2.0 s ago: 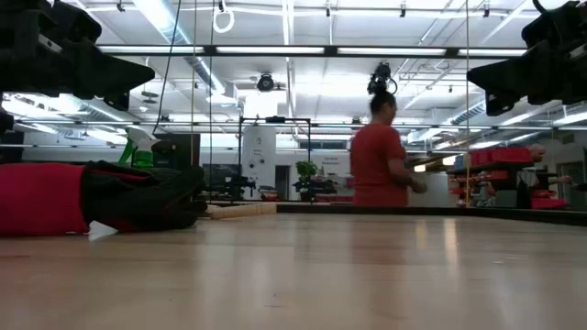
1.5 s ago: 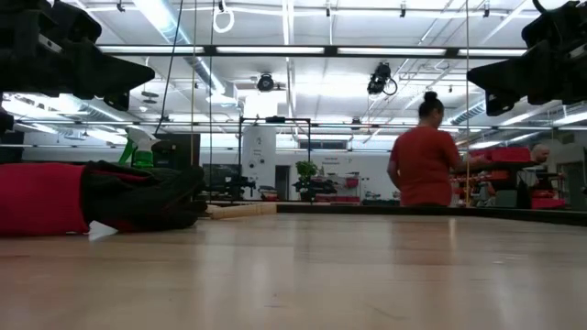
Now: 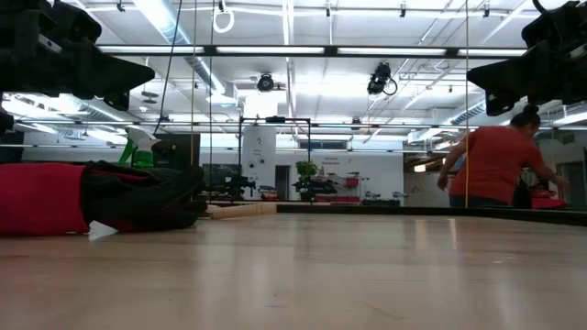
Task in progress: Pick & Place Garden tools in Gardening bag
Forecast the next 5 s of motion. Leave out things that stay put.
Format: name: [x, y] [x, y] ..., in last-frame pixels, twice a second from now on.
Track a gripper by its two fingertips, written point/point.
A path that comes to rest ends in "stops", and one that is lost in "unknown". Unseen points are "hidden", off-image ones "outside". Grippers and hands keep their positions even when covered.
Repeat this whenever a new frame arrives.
robot's left gripper: [155, 78]/[153, 76] [155, 78]/[153, 76] [155, 78]/[153, 76] [155, 78]/[153, 76] [155, 78]/[153, 76] [155, 76]/[153, 75] [155, 72]/[153, 69] [155, 59]/[153, 56] [156, 30]/[155, 27] [154, 22]/[153, 19] [166, 6]/[165, 3]

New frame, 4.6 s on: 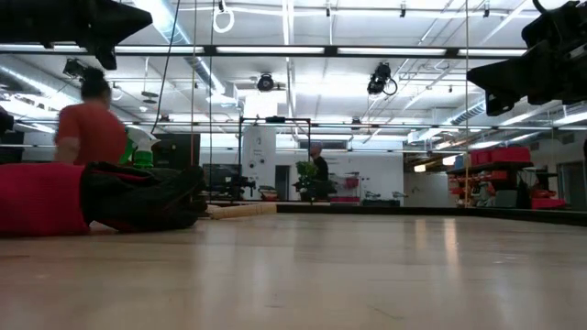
robot's left gripper: [155, 21]/[154, 18] outside outside outside outside outside [190, 43]/[190, 42] [184, 54]/[185, 53] [179, 63]/[182, 60] [169, 87]/[182, 84] [171, 89]/[189, 81]

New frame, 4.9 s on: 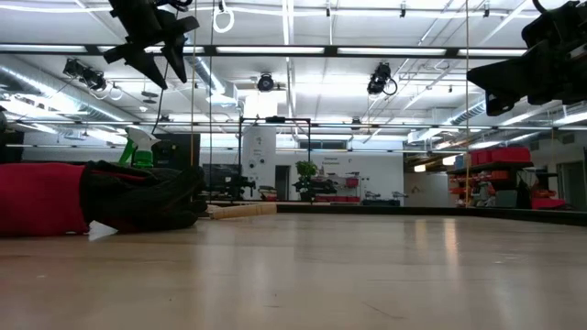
robot's left gripper: [167, 89]/[186, 82] [161, 91]/[183, 84] [135, 98]/[160, 94] [121, 117]/[148, 114] [124, 117]/[149, 115] [140, 96]/[159, 93] [134, 100]/[153, 97] [127, 116]/[147, 111] [124, 133]/[143, 130] [125, 155]/[145, 153] [126, 149]/[145, 150]

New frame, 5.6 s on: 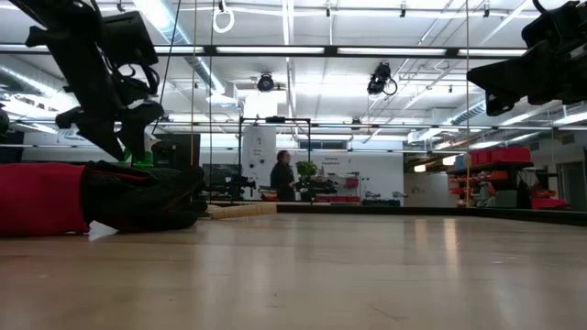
robot's left gripper: [123, 160]/[142, 161] [135, 164]/[154, 165] [136, 166]/[154, 167] [140, 164]/[150, 165] [142, 165]/[148, 165] [142, 161]/[158, 162] [137, 155]/[162, 155] [142, 154]/[168, 156] [142, 155]/[169, 158] [146, 155]/[173, 158] [153, 155]/[166, 157]

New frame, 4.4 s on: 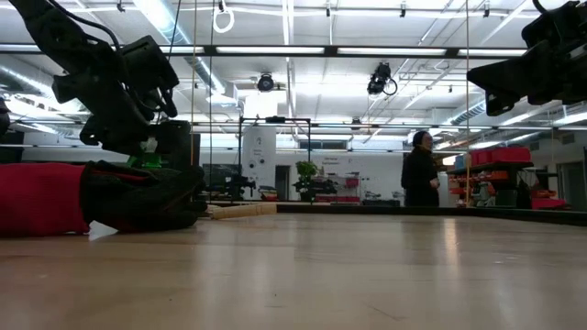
green spray bottle: [150, 176] [152, 176] [153, 176] [153, 176] [165, 169] [197, 143] [232, 105] [263, 60] [288, 28] [324, 19] [348, 35]
robot's left gripper: [146, 156]/[174, 158] [152, 155]/[167, 157] [153, 156]/[170, 157] [154, 154]/[167, 156] [157, 150]/[171, 151] [204, 118]/[215, 115] [233, 90]/[240, 83] [257, 39]/[262, 28] [275, 2]/outside outside [348, 11]/outside

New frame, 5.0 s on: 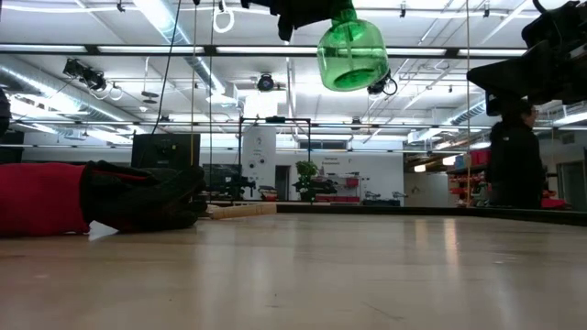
green spray bottle: [348, 35] [335, 59] [327, 57] [314, 42] [311, 39] [311, 39] [311, 38] [310, 39] [308, 41] [308, 43] [305, 46]
robot's left gripper: [348, 11]/outside [338, 39]/[343, 28] [336, 31]/[341, 19] [322, 21]/[327, 9] [320, 25]/[325, 12] [320, 25]/[325, 12] [321, 23]/[326, 10] [321, 23]/[326, 10] [319, 26]/[323, 13] [319, 26]/[323, 14] [317, 30]/[321, 18]
robot's right gripper: [470, 76]/[467, 78] [470, 76]/[467, 78] [470, 76]/[467, 78] [470, 55]/[467, 58] [465, 32]/[464, 35] outside outside outside outside outside outside

